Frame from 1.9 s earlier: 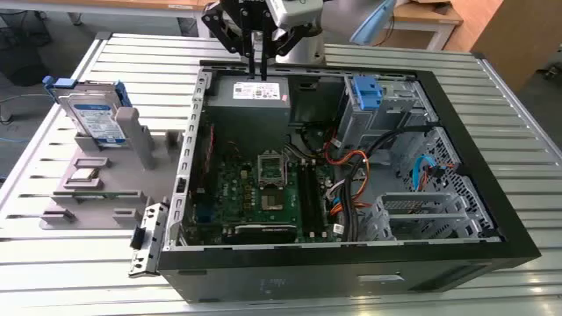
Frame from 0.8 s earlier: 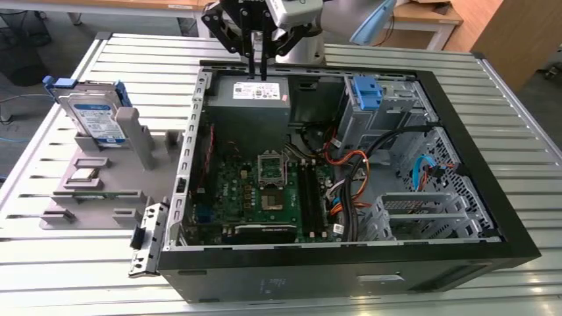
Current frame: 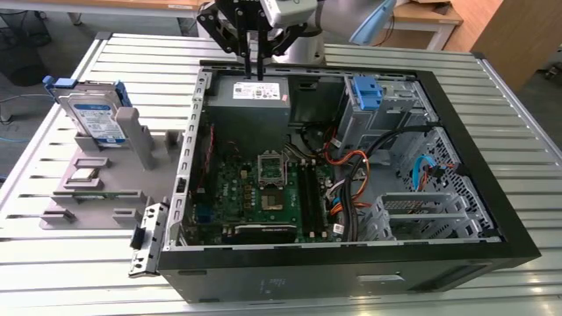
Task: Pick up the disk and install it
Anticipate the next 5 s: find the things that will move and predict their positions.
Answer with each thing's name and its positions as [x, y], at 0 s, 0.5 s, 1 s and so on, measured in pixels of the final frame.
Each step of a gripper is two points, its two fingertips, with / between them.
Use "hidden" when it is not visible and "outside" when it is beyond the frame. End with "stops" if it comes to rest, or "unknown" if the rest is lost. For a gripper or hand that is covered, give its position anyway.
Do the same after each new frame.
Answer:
gripper: [260, 77]/[251, 76] [260, 77]/[250, 76] [260, 77]/[250, 76] [258, 77]/[248, 76] [252, 77]/[242, 76] [246, 77]/[237, 76] [241, 76]/[232, 76] [238, 76]/[228, 76] [234, 76]/[224, 76] stops

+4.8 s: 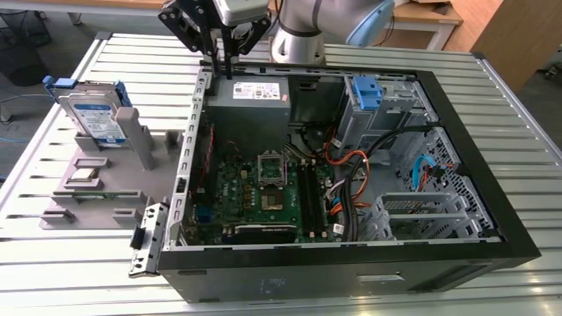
gripper: [230, 76]/[221, 75] [230, 76]/[221, 75] [229, 76]/[219, 75] [225, 76]/[216, 75] [221, 76]/[211, 75] [216, 76]/[206, 75] [212, 75]/[202, 75] [208, 75]/[198, 75] [204, 75]/[194, 75] [200, 75]/[190, 75] [198, 75]/[188, 75]

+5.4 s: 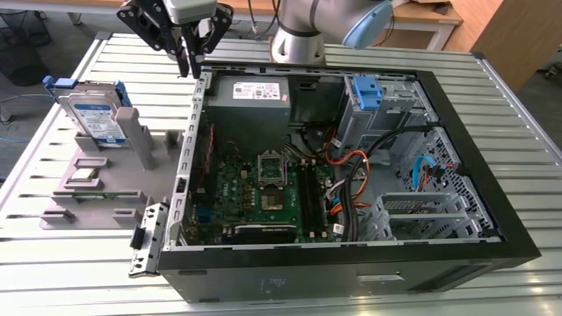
gripper: [198, 75]/[188, 75] [198, 75]/[188, 74] [194, 75]/[184, 74] [189, 75]/[179, 74] [184, 75]/[174, 74] [178, 74]/[168, 74] [173, 74]/[163, 74] [168, 74]/[158, 74] [165, 74]/[154, 74] [161, 74]/[151, 73] [158, 74]/[148, 73]

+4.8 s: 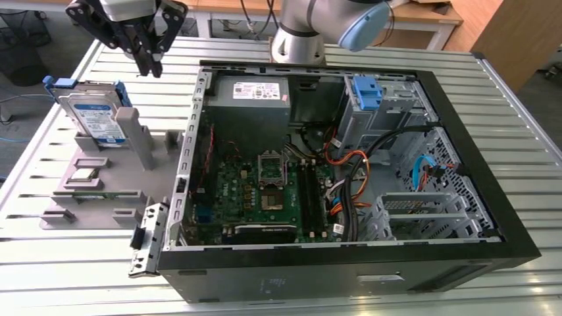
gripper: [159, 74]/[149, 73] [155, 74]/[145, 73] [151, 74]/[141, 73] [147, 74]/[137, 73] [145, 73]/[135, 73] [140, 73]/[130, 73] [135, 73]/[125, 73] [131, 73]/[121, 73] [126, 73]/[116, 72] stops

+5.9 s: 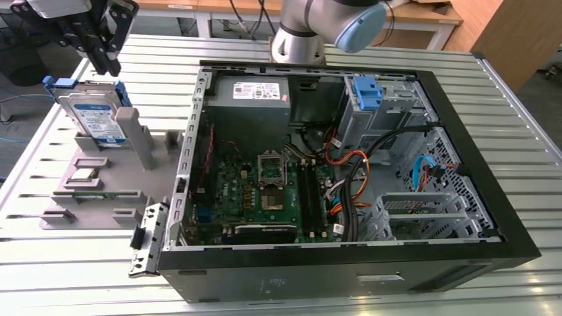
gripper: [117, 73]/[107, 72] [113, 73]/[103, 72] [109, 73]/[99, 72] [105, 73]/[94, 72] [99, 73]/[89, 72] [94, 73]/[84, 72] [94, 73]/[83, 72] [94, 73]/[83, 72] [89, 72]/[88, 72] [88, 72]/[88, 72] [82, 73]/[81, 73]

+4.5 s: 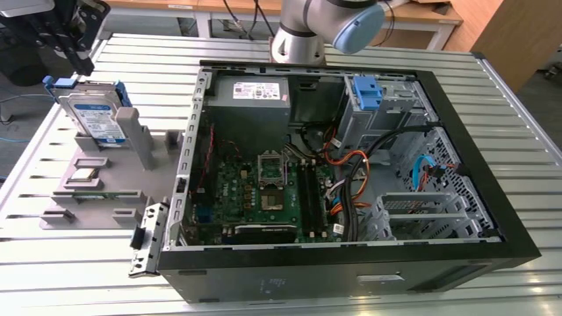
gripper: [88, 72]/[88, 72] [82, 73]/[81, 73] [76, 75]/[75, 75] [78, 79]/[78, 79] [80, 81]/[79, 81] [81, 79]/[81, 79] stops

